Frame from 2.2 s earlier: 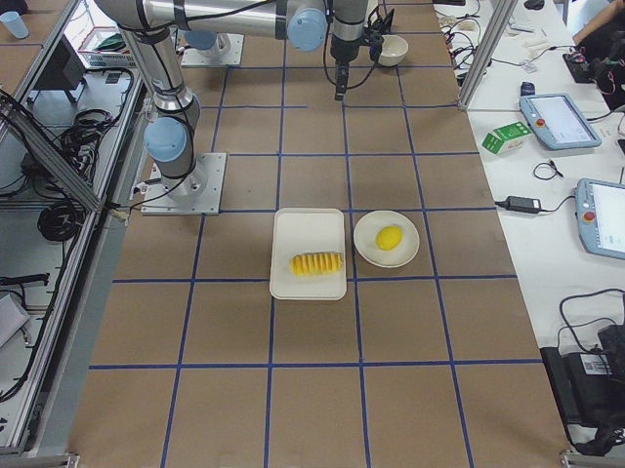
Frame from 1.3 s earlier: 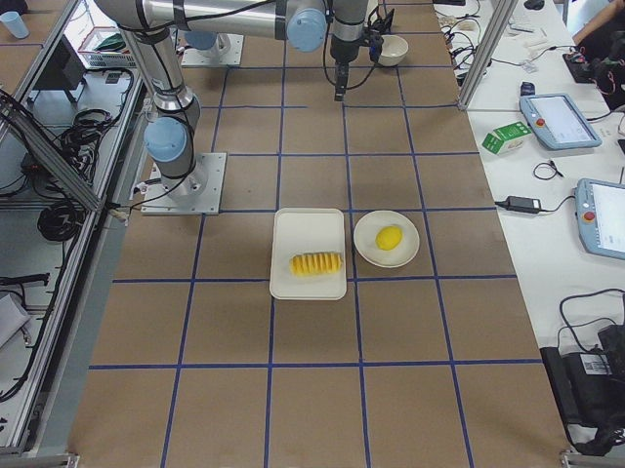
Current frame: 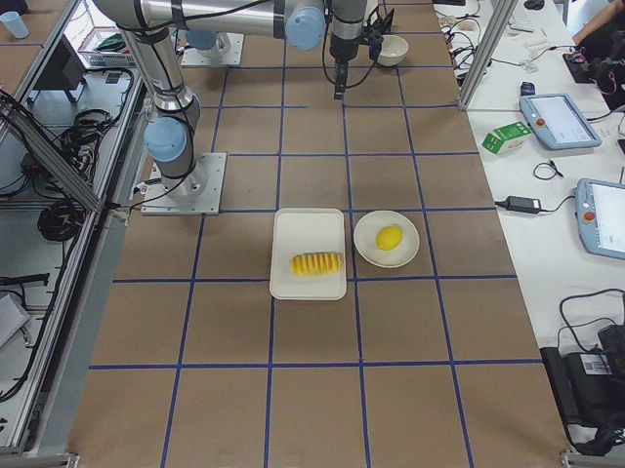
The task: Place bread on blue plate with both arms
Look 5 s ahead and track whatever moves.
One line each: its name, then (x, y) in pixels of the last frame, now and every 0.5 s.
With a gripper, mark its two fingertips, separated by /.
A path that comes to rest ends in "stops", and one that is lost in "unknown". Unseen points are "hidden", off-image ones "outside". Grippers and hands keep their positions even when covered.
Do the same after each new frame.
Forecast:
robot's right gripper: (338, 78)/(337, 98) (337, 76)/(336, 96) (339, 78)/(338, 98) (341, 100)/(339, 121) (336, 148)/(331, 172) (329, 212)/(326, 239) (322, 237)/(322, 265) (320, 246)/(321, 273) (316, 253)/(317, 280) (315, 255)/(316, 282) (318, 259)/(320, 286)

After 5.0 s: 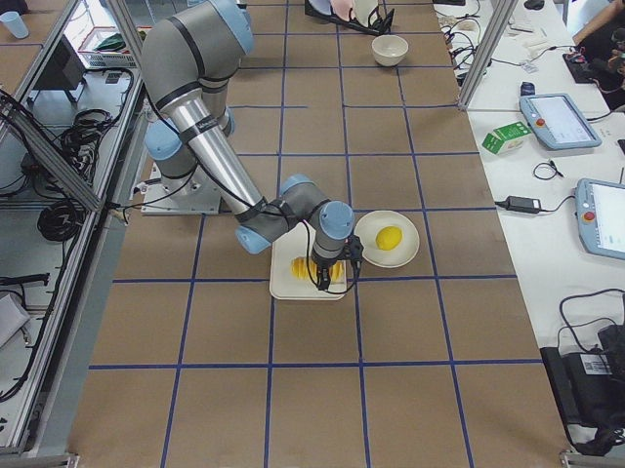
ridged yellow bread: (317, 267) (319, 268) (322, 261) (328, 236) (340, 198) (351, 161) (360, 127) (355, 119) (350, 114) (347, 109) (346, 104)
blue plate: (321, 3) (321, 2) (321, 1) hidden hidden hidden (358, 17) (359, 57) (357, 85) (355, 102) (353, 107)
robot's left gripper: outside outside outside outside outside outside (357, 9)/(357, 9) (359, 49)/(360, 49) (352, 73)/(352, 73) (352, 86)/(354, 87) (351, 79)/(361, 81)
robot's right gripper: (318, 259)/(320, 286) (320, 266)/(321, 281) (324, 268)/(325, 274) (330, 241)/(330, 245) (356, 190)/(356, 194) (366, 145)/(366, 149) (362, 129)/(362, 133) (358, 119)/(358, 123) (350, 119)/(349, 122) (350, 113)/(349, 116) (346, 111)/(345, 114)

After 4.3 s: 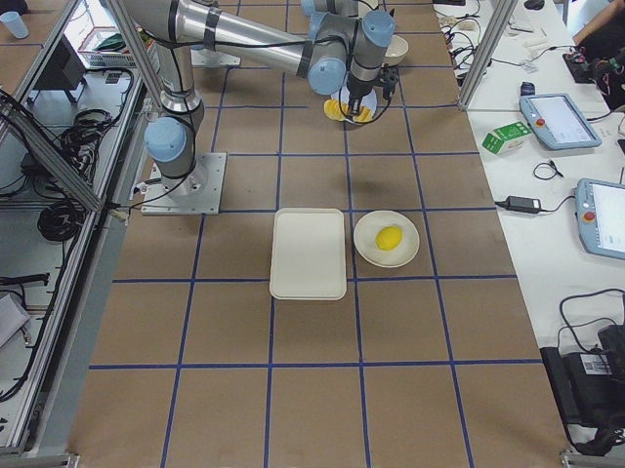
ridged yellow bread: (348, 111) (346, 106) (345, 100) (347, 99) (350, 98) (350, 101) (349, 107) (348, 115) stops
robot's left gripper: (352, 83)/(353, 83) (351, 85)/(356, 86) (355, 67)/(368, 69) (355, 42)/(367, 49) (348, 13)/(357, 23) outside outside outside stops
robot's right gripper: (350, 114)/(349, 117) (347, 113)/(347, 116) (347, 103)/(347, 105) (355, 95)/(355, 98) (353, 95)/(353, 98) (353, 103)/(353, 106) (350, 104)/(350, 112) (360, 88)/(360, 107) (371, 68)/(372, 86) (342, 46)/(345, 64) (326, 57)/(329, 76)

